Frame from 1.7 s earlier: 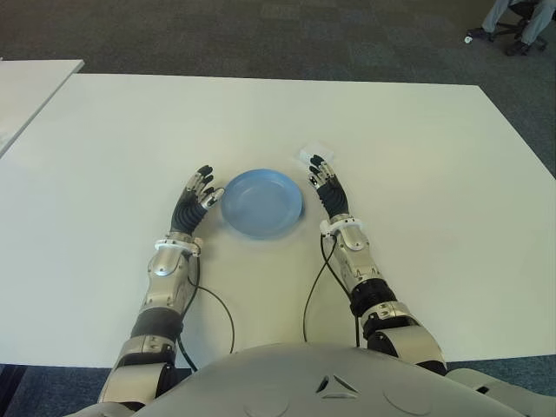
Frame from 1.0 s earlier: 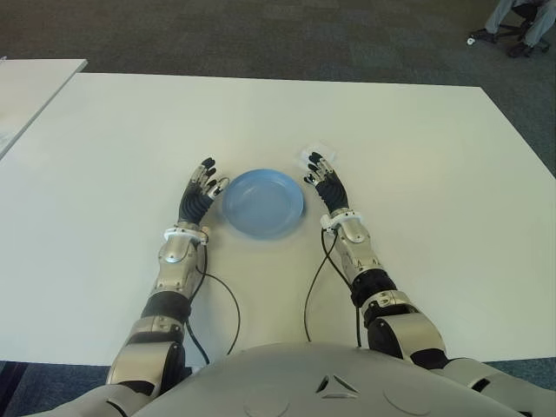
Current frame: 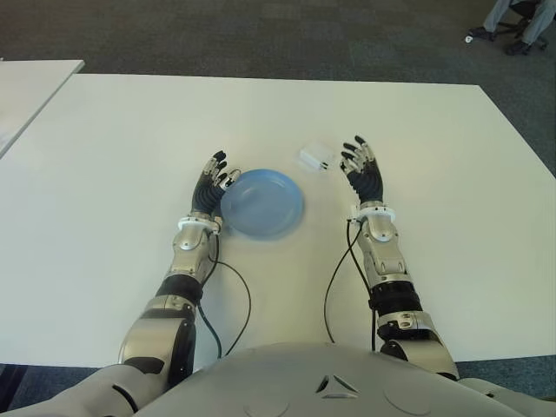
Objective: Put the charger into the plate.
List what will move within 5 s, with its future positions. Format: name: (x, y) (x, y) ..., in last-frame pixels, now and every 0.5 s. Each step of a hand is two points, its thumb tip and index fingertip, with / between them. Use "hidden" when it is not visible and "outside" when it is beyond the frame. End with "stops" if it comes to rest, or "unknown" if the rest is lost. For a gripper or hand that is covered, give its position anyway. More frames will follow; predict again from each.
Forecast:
left robot hand: (239, 171)/(222, 152) (239, 171)/(222, 152) (239, 170)/(222, 151) (240, 170)/(222, 151) (242, 171)/(224, 152) (243, 171)/(226, 152) (245, 172)/(229, 153) (247, 175)/(231, 155) (248, 179)/(230, 158) stops
right robot hand: (341, 164)/(356, 136) (341, 130)/(364, 97) (340, 95)/(372, 58) (335, 83)/(369, 45) (323, 103)/(350, 73) (311, 124)/(331, 102) (305, 140)/(323, 123) (307, 151)/(324, 135) (310, 163)/(326, 145) (314, 171)/(326, 147) (317, 178)/(325, 149)

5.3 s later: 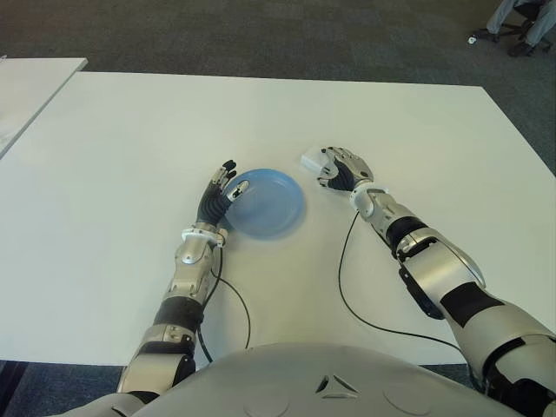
white charger: (317, 160) (328, 163) (335, 171) (343, 179) (350, 187) (350, 191) stops
right robot hand: (318, 180)/(322, 150) (342, 182)/(330, 155) (352, 190)/(337, 163) (361, 198)/(345, 171) (371, 206)/(352, 179) (367, 213)/(352, 177) (362, 220)/(353, 175) (359, 186)/(354, 147) (354, 169)/(353, 135) (346, 179)/(347, 148) (341, 194)/(349, 170)

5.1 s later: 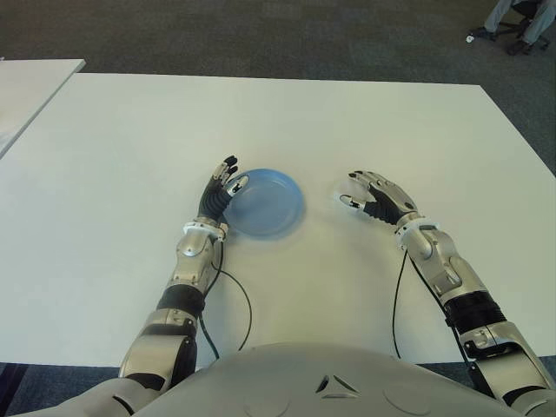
right robot hand: (340, 197)/(349, 175) (342, 200)/(354, 178) (343, 202)/(356, 180) (345, 199)/(358, 177) (344, 197)/(357, 175) (342, 200)/(354, 177) (339, 206)/(353, 181) (339, 207)/(353, 181) (339, 209)/(353, 180) (341, 211)/(358, 182) (342, 211)/(359, 182)

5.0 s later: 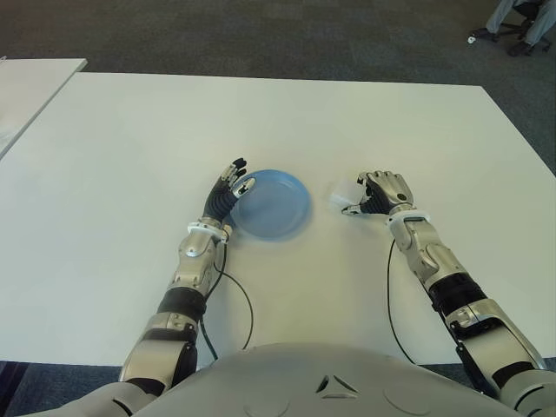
white charger: (347, 195) (346, 194) (341, 193) (336, 182) (319, 169) (305, 170) (295, 173) (290, 177) (285, 187) (280, 195) (278, 195)
left robot hand: (254, 179)/(242, 159) (251, 177)/(240, 157) (219, 174)/(200, 151) (169, 165)/(169, 153) (160, 168)/(165, 154) (159, 168)/(166, 154) (170, 166)/(172, 152) (190, 165)/(184, 150) (193, 165)/(186, 150) stops
right robot hand: (342, 211)/(359, 182) (344, 212)/(355, 180) (339, 208)/(350, 176) (328, 196)/(341, 162) (310, 185)/(322, 149) (296, 187)/(307, 151) (286, 189)/(297, 152) (280, 193)/(290, 157) (278, 199)/(287, 165) (275, 202)/(282, 168) (269, 194)/(274, 157)

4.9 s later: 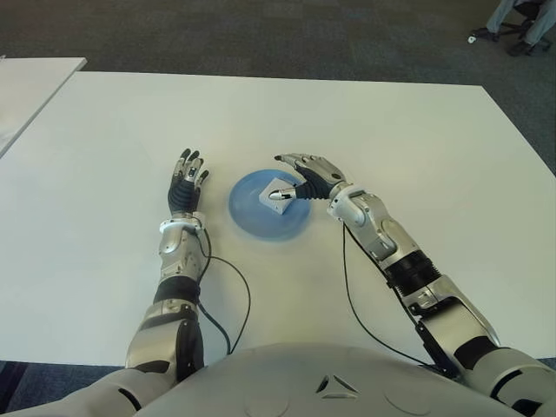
left robot hand: (196, 164)/(189, 149) (197, 166)/(188, 152) (201, 167)/(188, 153) (204, 169)/(189, 154) (208, 171)/(191, 155) (214, 175)/(198, 156) (219, 177)/(203, 158) (218, 178)/(203, 159) (219, 178)/(203, 160) (218, 177)/(201, 160) (215, 176)/(198, 159)
right robot hand: (269, 195)/(275, 157) (268, 188)/(273, 154) (286, 179)/(296, 149) (305, 170)/(319, 145) (319, 164)/(337, 142) (317, 165)/(332, 146) (313, 168)/(325, 152) (311, 169)/(319, 155) stops

